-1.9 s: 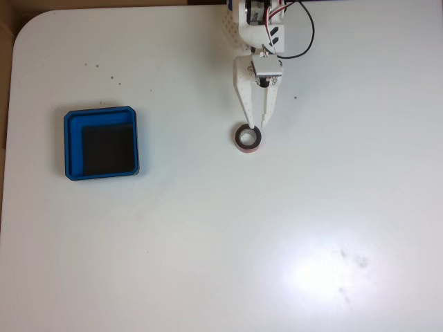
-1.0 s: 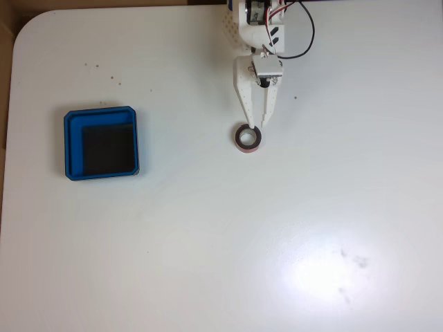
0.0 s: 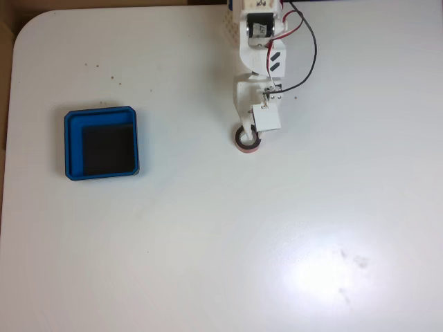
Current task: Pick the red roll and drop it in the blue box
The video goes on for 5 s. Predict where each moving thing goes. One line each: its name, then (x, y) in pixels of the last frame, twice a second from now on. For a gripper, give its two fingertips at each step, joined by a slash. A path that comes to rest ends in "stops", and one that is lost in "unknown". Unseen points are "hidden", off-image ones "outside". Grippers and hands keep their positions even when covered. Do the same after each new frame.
red tape roll: (248, 138) (248, 138) (248, 138) (248, 138) (248, 138) (248, 138) (248, 138) (248, 138) (248, 138) (244, 140) (227, 136)
gripper: (255, 144)/(255, 144) (254, 144)/(255, 144) (253, 144)/(254, 145) (253, 145)/(262, 148) (252, 143)/(263, 148) (252, 142)/(263, 147) (252, 147)/(264, 152) (252, 148)/(263, 153) (252, 148)/(263, 153) (252, 147)/(252, 147) (249, 149)/(249, 149)

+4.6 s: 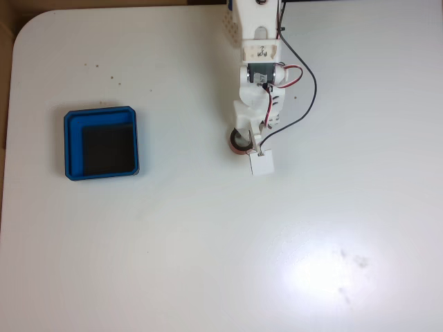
red tape roll: (243, 140) (223, 135) (203, 129) (159, 130) (112, 139) (104, 145) (103, 141) (102, 137) (107, 138) (111, 139) (112, 140)
gripper: (252, 147)/(252, 147) (246, 151)/(246, 151) (215, 153)/(215, 153) (162, 140)/(162, 140) (118, 145)/(118, 145) (106, 149)/(106, 149) (98, 142)/(98, 142) (99, 142)/(100, 146) (99, 142)/(101, 154) (110, 135)/(113, 148) (166, 141)/(174, 151)

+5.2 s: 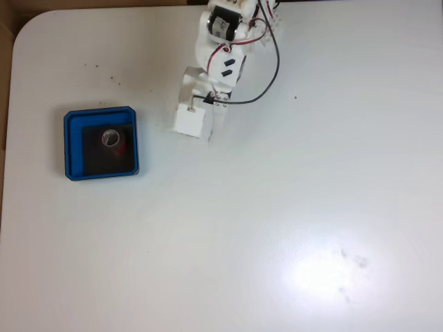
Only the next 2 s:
gripper: (186, 144)/(196, 152) (235, 138)/(248, 141) (254, 132)/(267, 132) (259, 130)/(273, 129) (268, 129)/(282, 128)

